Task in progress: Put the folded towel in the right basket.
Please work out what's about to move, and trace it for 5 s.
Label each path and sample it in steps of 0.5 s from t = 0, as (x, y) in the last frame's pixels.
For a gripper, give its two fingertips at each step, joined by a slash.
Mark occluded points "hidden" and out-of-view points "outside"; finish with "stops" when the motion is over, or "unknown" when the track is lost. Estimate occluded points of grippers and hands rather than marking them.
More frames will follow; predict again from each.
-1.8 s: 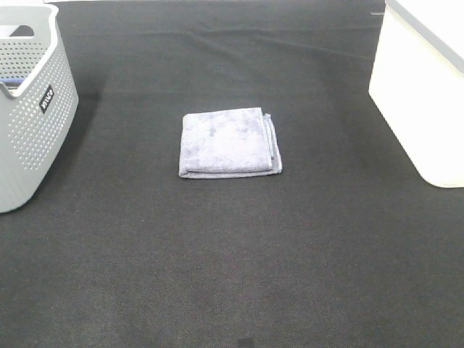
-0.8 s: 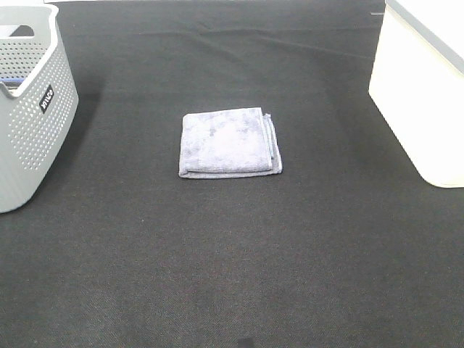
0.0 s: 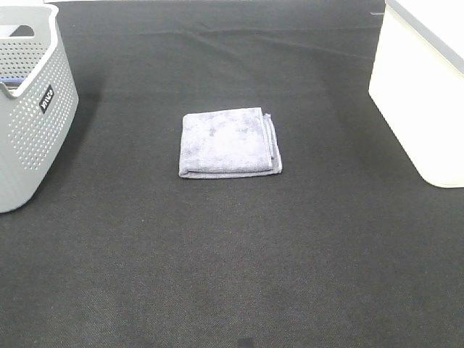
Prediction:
black robot gripper: outside outside outside outside outside outside outside (299, 66)/(341, 71) (274, 108)/(309, 117) (260, 133)/(292, 143) (252, 140)/(279, 144)

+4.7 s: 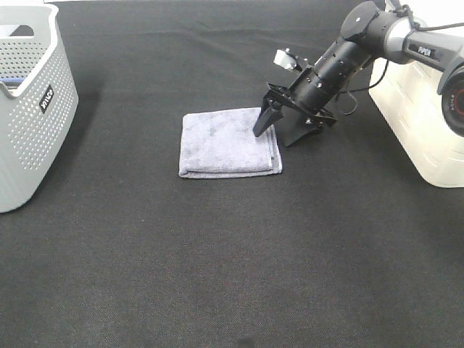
folded lavender towel: (229, 144) (229, 143) (230, 142) (277, 75) (339, 29) (423, 14) (460, 41) hidden hidden hidden hidden
black robot gripper: (257, 136)/(287, 146) (248, 143)/(273, 143) (257, 141)/(260, 141) outside outside outside outside outside outside outside outside

